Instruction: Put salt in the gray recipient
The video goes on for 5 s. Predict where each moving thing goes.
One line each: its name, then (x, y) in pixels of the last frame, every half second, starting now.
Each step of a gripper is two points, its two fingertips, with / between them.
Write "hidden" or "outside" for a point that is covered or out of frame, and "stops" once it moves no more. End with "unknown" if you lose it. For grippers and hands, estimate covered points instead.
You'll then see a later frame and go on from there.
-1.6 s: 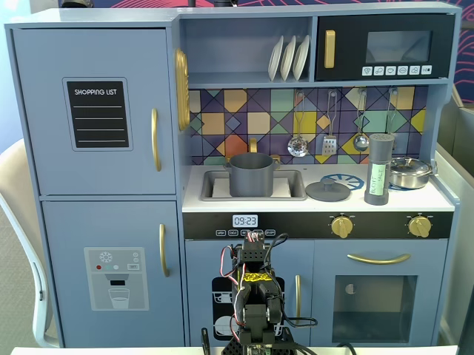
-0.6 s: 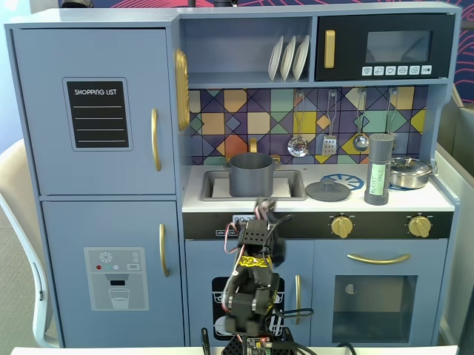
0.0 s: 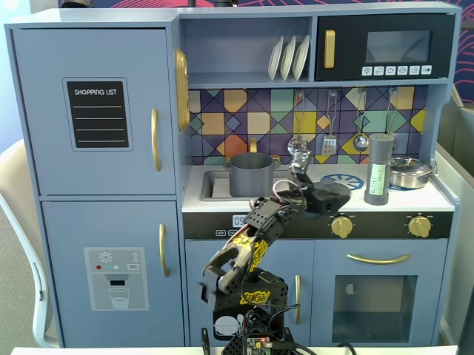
gray salt shaker with green label: (379, 169) (379, 169) (379, 169) (379, 169) (379, 169) (378, 168) (356, 153) (297, 112) (257, 110) (233, 115) (227, 120)
black robot gripper: (350, 196)/(333, 189) (366, 187)/(346, 181) (382, 178)/(359, 174) (393, 172)/(368, 168) (398, 168)/(370, 165) (395, 165)/(370, 164) (370, 150)/(346, 149) (310, 113)/(288, 106) (261, 120)/(252, 97) (231, 126)/(238, 101) (219, 125)/(233, 102)

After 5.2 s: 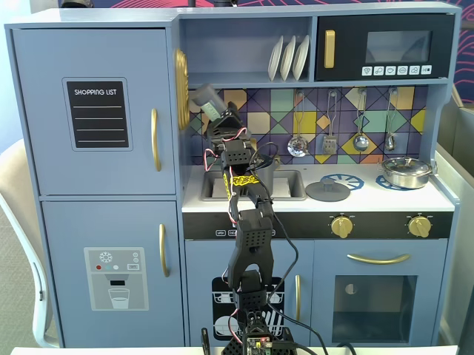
gray salt shaker with green label: (225, 121) (227, 122) (231, 125) (231, 125) (228, 122) (234, 126) (236, 120) (257, 115) (314, 123) (358, 137) (370, 149)
black robot gripper: (217, 126)/(233, 104) (218, 127)/(234, 106) (222, 130)/(238, 111) (222, 129)/(238, 111) (219, 127)/(236, 107) (225, 131)/(242, 113) (227, 126)/(246, 107) (252, 124)/(265, 101) (318, 132)/(313, 110) (373, 141)/(349, 131) (388, 147)/(360, 145)

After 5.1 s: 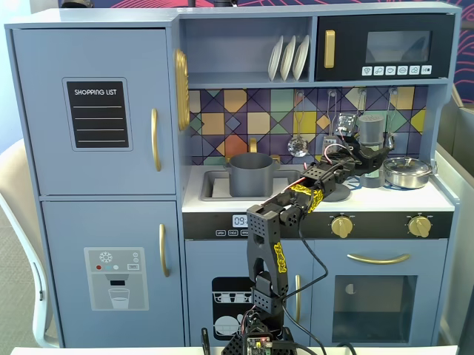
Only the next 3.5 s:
gray salt shaker with green label: (371, 152) (375, 166) (376, 168) stops
black robot gripper: (390, 149)/(361, 147) (391, 162)/(365, 160) (393, 165)/(367, 163) (394, 166)/(368, 164) (396, 169)/(368, 165) (372, 182)/(351, 175) (296, 209)/(285, 206) (256, 241)/(250, 241)

